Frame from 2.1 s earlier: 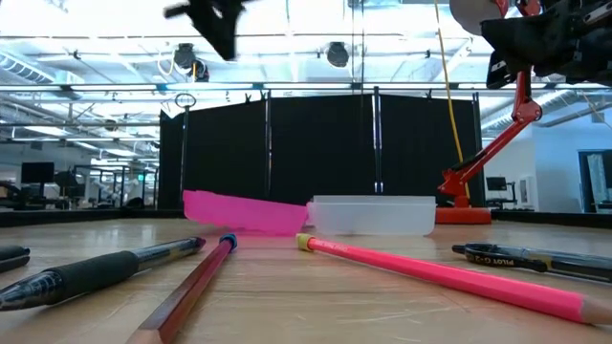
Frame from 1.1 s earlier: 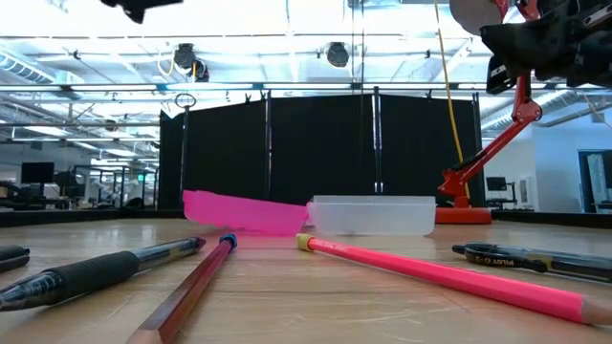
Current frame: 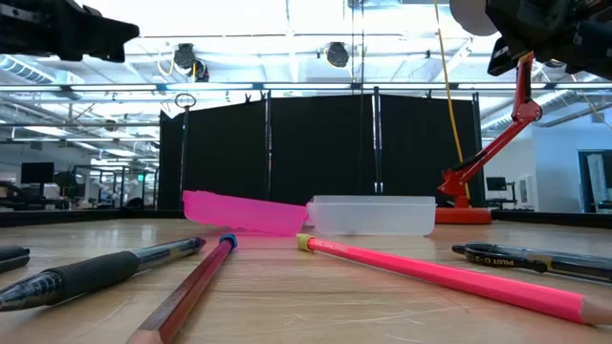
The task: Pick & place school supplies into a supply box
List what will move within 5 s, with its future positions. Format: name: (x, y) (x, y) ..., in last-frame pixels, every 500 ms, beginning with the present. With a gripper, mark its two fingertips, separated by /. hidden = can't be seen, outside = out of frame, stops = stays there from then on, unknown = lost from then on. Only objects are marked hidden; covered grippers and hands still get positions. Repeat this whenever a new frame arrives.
black Pilot gel pen: (547, 262) (547, 262) (547, 262) (547, 262) (547, 262) (547, 262) (547, 262) (585, 255) (597, 253) (583, 255) (558, 260)
robot's left gripper: (135, 29)/(135, 29) (141, 71)/(140, 70) (141, 84)/(140, 84) (146, 100)/(145, 100) (153, 107)/(150, 107) (155, 101)/(152, 100) (155, 100)/(152, 100) (155, 99)/(152, 98) (154, 103)/(151, 103) (155, 100)/(152, 99) (155, 93)/(153, 93)
robot's right gripper: (483, 4)/(483, 4) (468, 20)/(468, 20) (448, 4)/(448, 4) outside outside (575, 93)/(580, 105) (527, 148)/(553, 170) outside (579, 87)/(606, 102) outside outside

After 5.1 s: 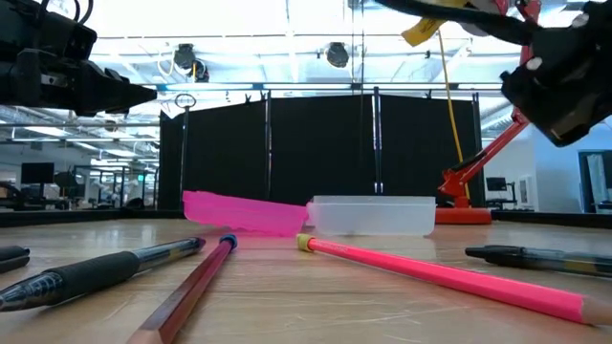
black Pilot gel pen: (553, 261) (553, 261) (553, 261) (553, 261) (502, 204) (438, 133) (374, 62) (344, 122) (373, 196) (381, 225) (381, 227)
robot's right gripper: outside outside outside outside outside (558, 229)/(560, 229) (357, 67)/(360, 70) (333, 124)/(336, 125) (357, 197)/(360, 199) (354, 197)/(366, 203) (344, 100)/(350, 109)

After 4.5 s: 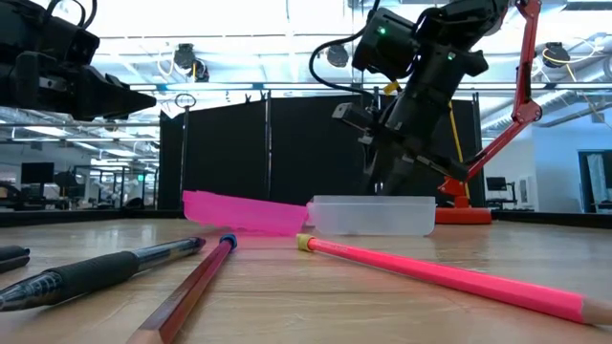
robot's left gripper: (155, 100)/(152, 100) (156, 93)/(153, 93) (158, 83)/(156, 83) (160, 55)/(158, 54) (159, 73)/(156, 70) (164, 85)/(162, 80) (169, 75)/(168, 74) (149, 83)/(150, 82) outside outside outside/(15, 91)
robot's right gripper: (354, 197)/(366, 203) (344, 100)/(350, 109) (398, 2)/(399, 9) (428, 38)/(428, 38) (458, 29)/(458, 29) (471, 65)/(471, 65) (472, 64)/(472, 64) (476, 58)/(476, 58) (478, 51)/(478, 51) (490, 22)/(490, 22) (490, 20)/(490, 20)

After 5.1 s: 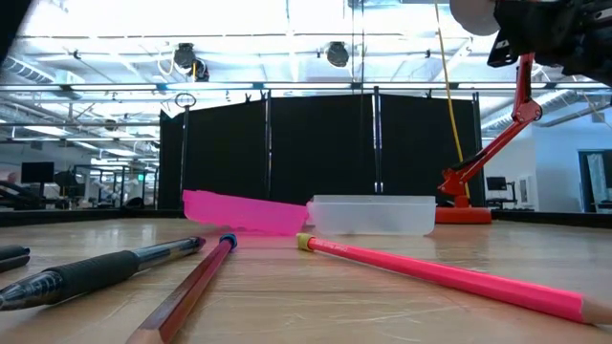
black capped pen: (10, 258) (10, 258) (10, 258) (10, 258) (50, 265) (72, 183) (178, 165) (305, 161) (334, 184) (343, 219) (344, 226)
robot's left gripper: outside outside outside outside outside outside (320, 75)/(326, 73) (333, 165)/(336, 165) (335, 202)/(339, 202) (332, 201)/(346, 200) (314, 126)/(330, 126)
robot's right gripper: (490, 21)/(490, 21) (490, 22)/(490, 22) (490, 21)/(490, 21) (490, 22)/(490, 22) (489, 25)/(489, 25) (488, 28)/(488, 28) (489, 24)/(489, 24) (488, 29)/(488, 29) stops

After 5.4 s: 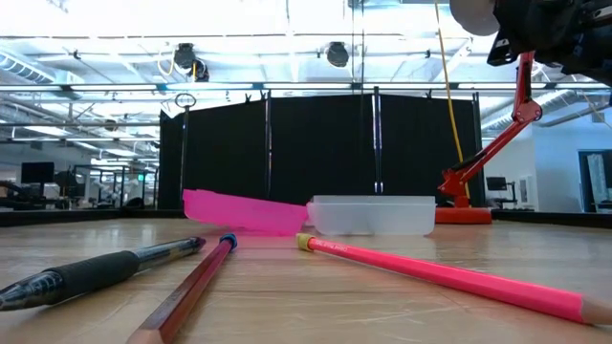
robot's left gripper: (237, 1)/(239, 1) (206, 1)/(206, 1) outside (142, 28)/(141, 28) (97, 35)/(96, 35) (128, 56)/(126, 56) (127, 44)/(126, 44) (129, 49)/(124, 48) (129, 53)/(124, 51) stops
robot's right gripper: (490, 18)/(490, 18) (483, 30)/(483, 30) (479, 22)/(479, 22) (458, 45)/(458, 45) (454, 53)/(454, 53) (447, 60)/(447, 60) (371, 47)/(371, 47) (251, 71)/(251, 71) (253, 158)/(263, 161) (266, 173)/(299, 181) (290, 249)/(322, 250)

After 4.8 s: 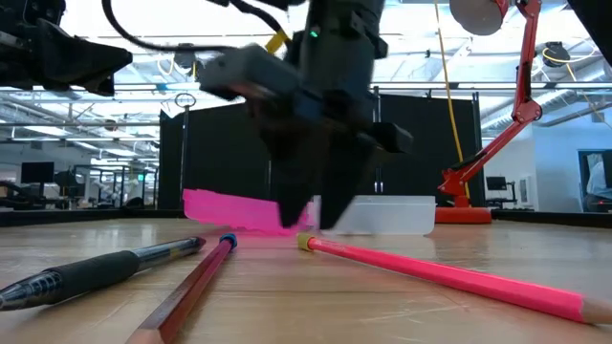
pink pencil: (459, 278) (462, 272) (429, 212) (386, 140) (343, 67) (355, 153) (372, 197) (379, 210) (375, 208) (376, 210) (375, 226)
robot's left gripper: (129, 55)/(124, 53) (128, 57)/(124, 55) (128, 57)/(124, 56) (128, 61)/(124, 58) (128, 61)/(124, 59) (128, 68)/(124, 67) (129, 77)/(124, 75) (129, 75)/(124, 73) (132, 78)/(128, 76) stops
robot's right gripper: (283, 227)/(315, 229) (293, 259)/(324, 258) (344, 297)/(347, 296) (287, 150)/(290, 152) (273, 24)/(274, 26) (326, 147)/(328, 147) (339, 183)/(340, 184) (346, 196)/(352, 198) (333, 188)/(348, 194) (345, 188)/(362, 195) (323, 113)/(335, 120)

